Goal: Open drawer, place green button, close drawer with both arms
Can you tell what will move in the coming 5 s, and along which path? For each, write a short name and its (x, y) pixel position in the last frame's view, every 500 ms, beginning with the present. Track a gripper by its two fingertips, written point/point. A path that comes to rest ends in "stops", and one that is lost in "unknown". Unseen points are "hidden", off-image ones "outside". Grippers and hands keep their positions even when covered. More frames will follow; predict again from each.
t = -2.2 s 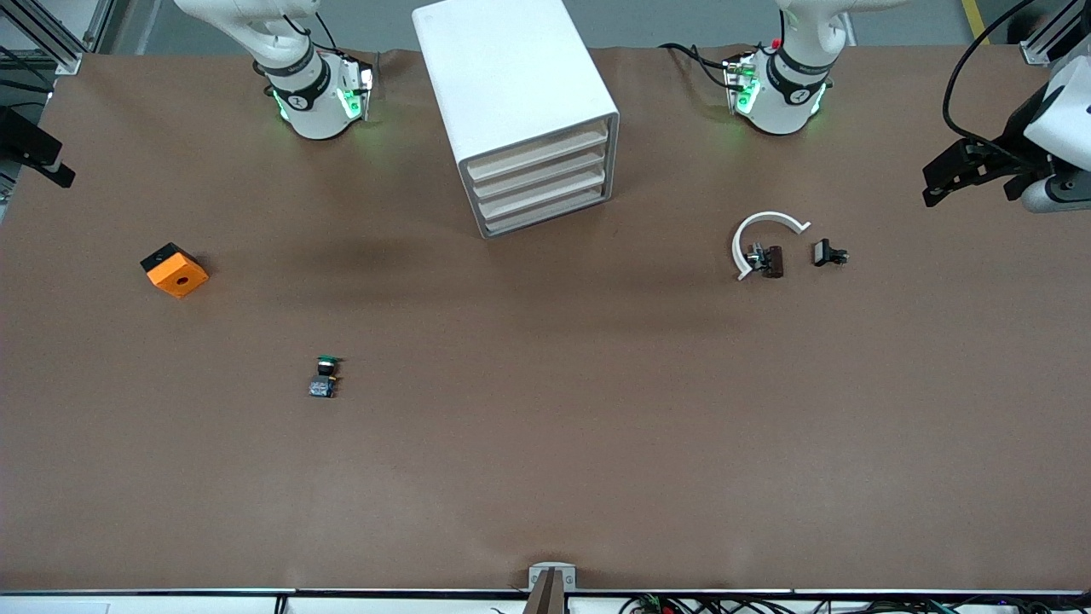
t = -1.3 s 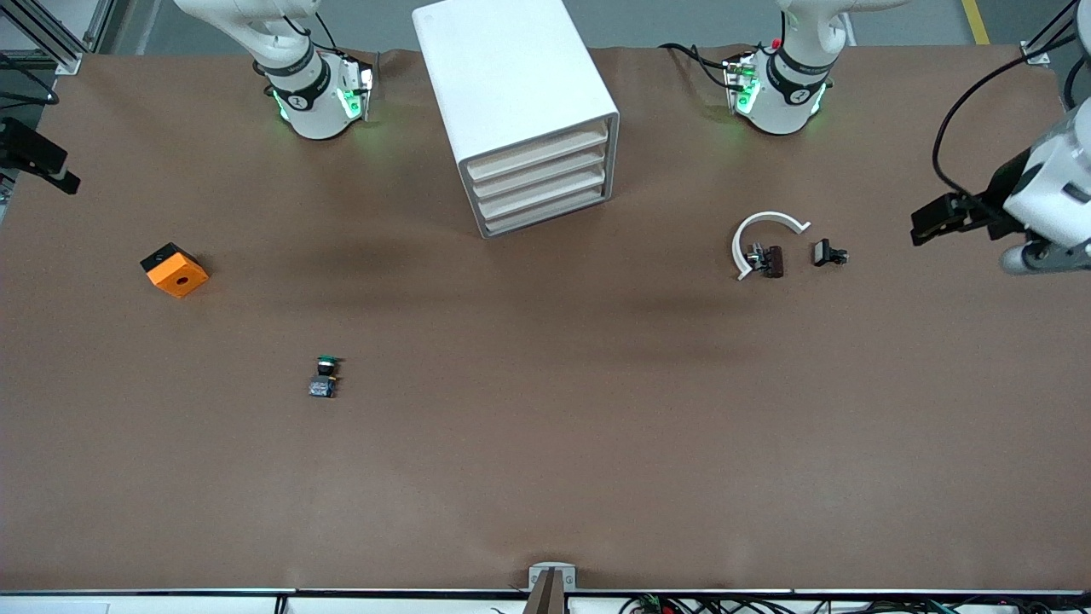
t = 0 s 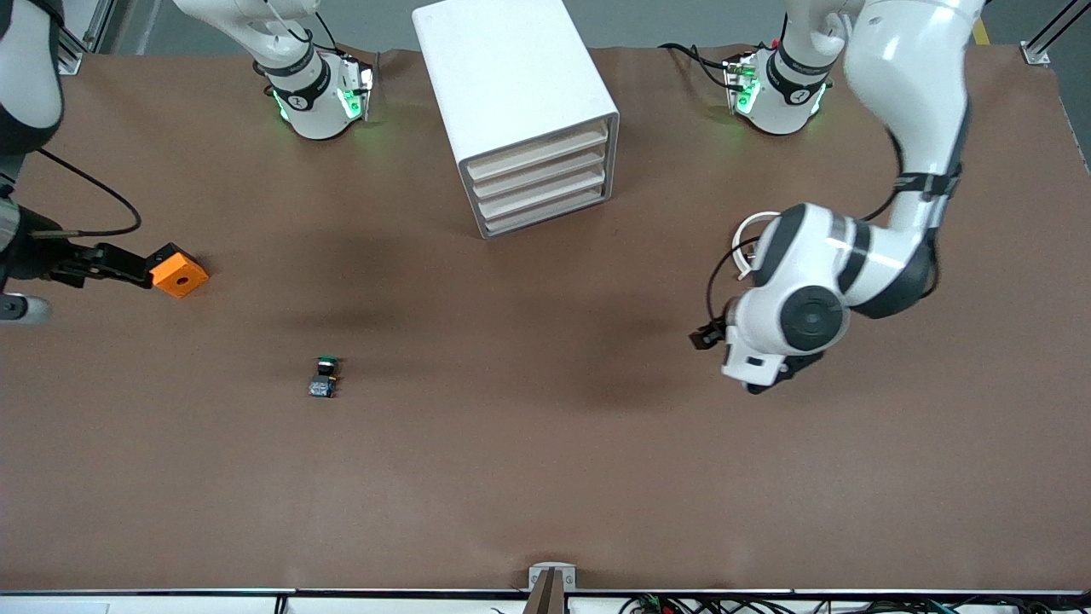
green push button: (324, 377) (324, 377) (324, 377) (324, 377) (324, 377) (324, 377) (324, 377) (324, 377) (320, 375) (336, 361) (375, 333)
robot's left gripper: (700, 332)/(743, 306) (640, 320)/(670, 291) (591, 290)/(610, 252) (583, 271)/(578, 232) (571, 246)/(562, 211) (566, 233)/(559, 205) (562, 217)/(557, 192) (557, 203)/(553, 186) (550, 191)/(549, 183) (551, 192)/(550, 187) (561, 219)/(560, 214)
robot's right gripper: (88, 282)/(151, 283) (180, 323)/(233, 328) (232, 357)/(282, 363) (261, 382)/(307, 389) (287, 387)/(331, 394) (290, 384)/(334, 390) (292, 380)/(335, 388) (311, 383)/(329, 386) (309, 382)/(328, 386) (317, 368)/(336, 376) (350, 328)/(368, 340)

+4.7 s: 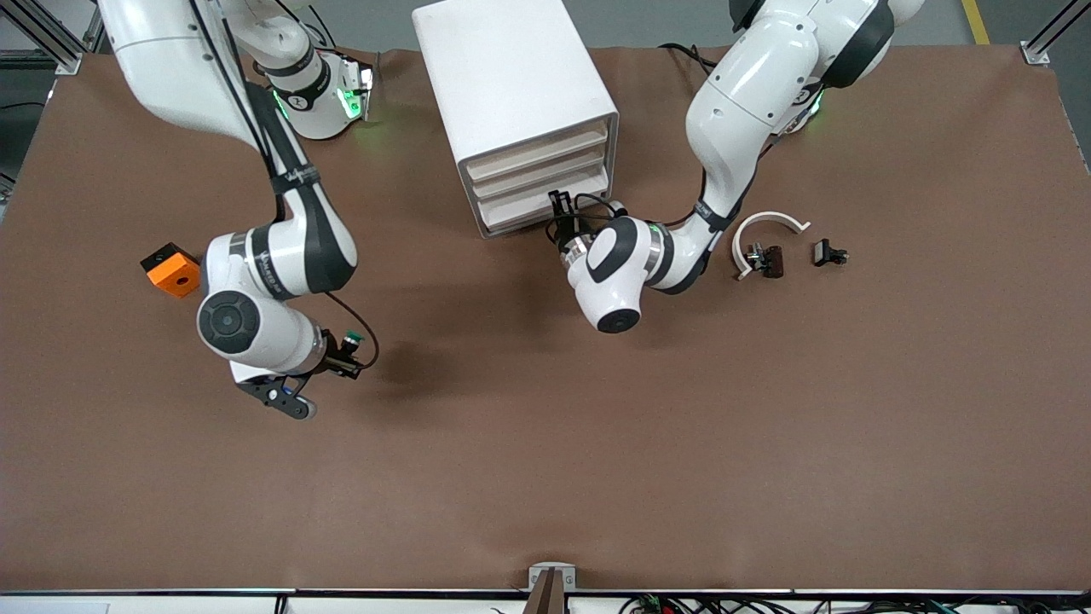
green push button: (346, 355) (390, 322) (433, 289) (477, 268) (521, 251) (564, 235) (578, 234) (587, 224) stops
white drawer: (530, 167) (539, 187) (547, 207) (549, 213) stops
robot's left gripper: (553, 198)/(552, 193) (565, 229)/(564, 223) (571, 251)/(570, 245) (581, 289)/(579, 261) (610, 332)/(607, 285) (672, 361)/(682, 307) (738, 348)/(777, 305) (798, 337)/(850, 303) (855, 324)/(918, 305) (814, 342)/(873, 330) (739, 323)/(794, 320)
robot's right gripper: (334, 355)/(352, 365) (363, 314)/(380, 328) (416, 283)/(432, 298) (459, 257)/(474, 273) (519, 222)/(532, 239) (555, 227)/(563, 245) (567, 230)/(572, 248) (577, 218)/(581, 236) (576, 222)/(580, 240) (579, 221)/(584, 241) (573, 208)/(592, 248)

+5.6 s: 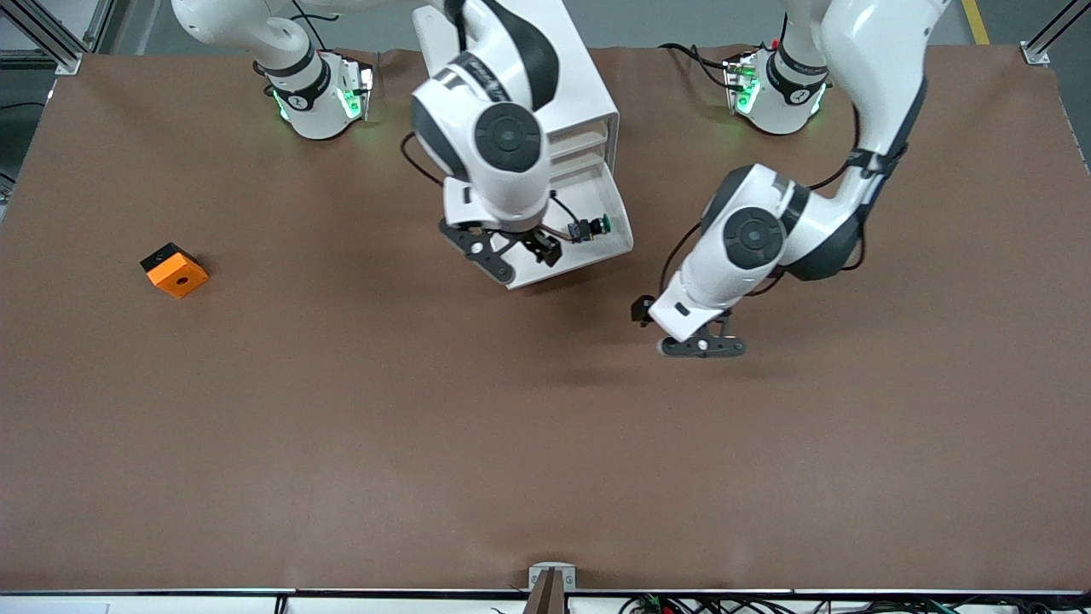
white drawer: (551, 217) (551, 217) (550, 216) (542, 195) (534, 175) (528, 160) stops
robot's left gripper: (643, 322)/(692, 323) (588, 305)/(632, 300) (557, 281)/(599, 271) (542, 249)/(583, 236) (523, 221)/(564, 208) (517, 215)/(556, 199) (551, 284)/(588, 255) (657, 351)/(691, 313) (759, 353)/(801, 320) (821, 311)/(877, 289) (903, 232)/(972, 222)
robot's right gripper: (499, 223)/(540, 256) (382, 256)/(437, 275) (265, 291)/(326, 295) (167, 300)/(231, 300) (113, 299)/(178, 299) (107, 283)/(172, 282) (77, 283)/(145, 278) (47, 281)/(119, 278) (20, 238)/(91, 238) outside/(67, 233) outside/(64, 220)

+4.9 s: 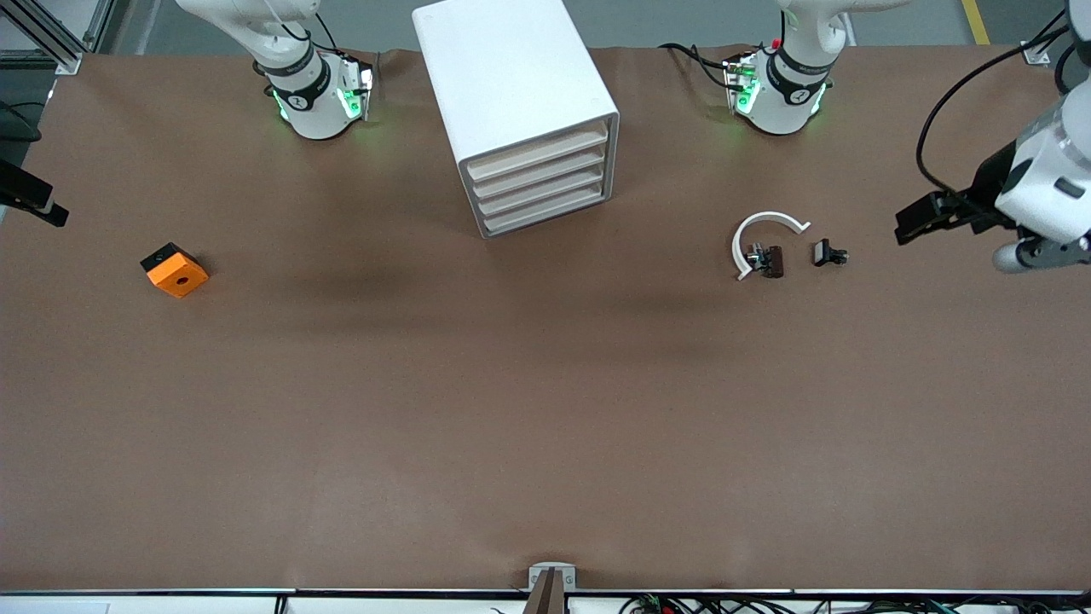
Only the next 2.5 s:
robot's left gripper: (898, 241)/(967, 230) (910, 198)/(983, 188) (905, 182)/(977, 173) (909, 181)/(982, 176) (913, 189)/(988, 186) (924, 197)/(999, 194)
robot's right gripper: outside/(64, 221) (8, 213)/(85, 212) outside/(72, 188) (1, 177)/(79, 177) stops

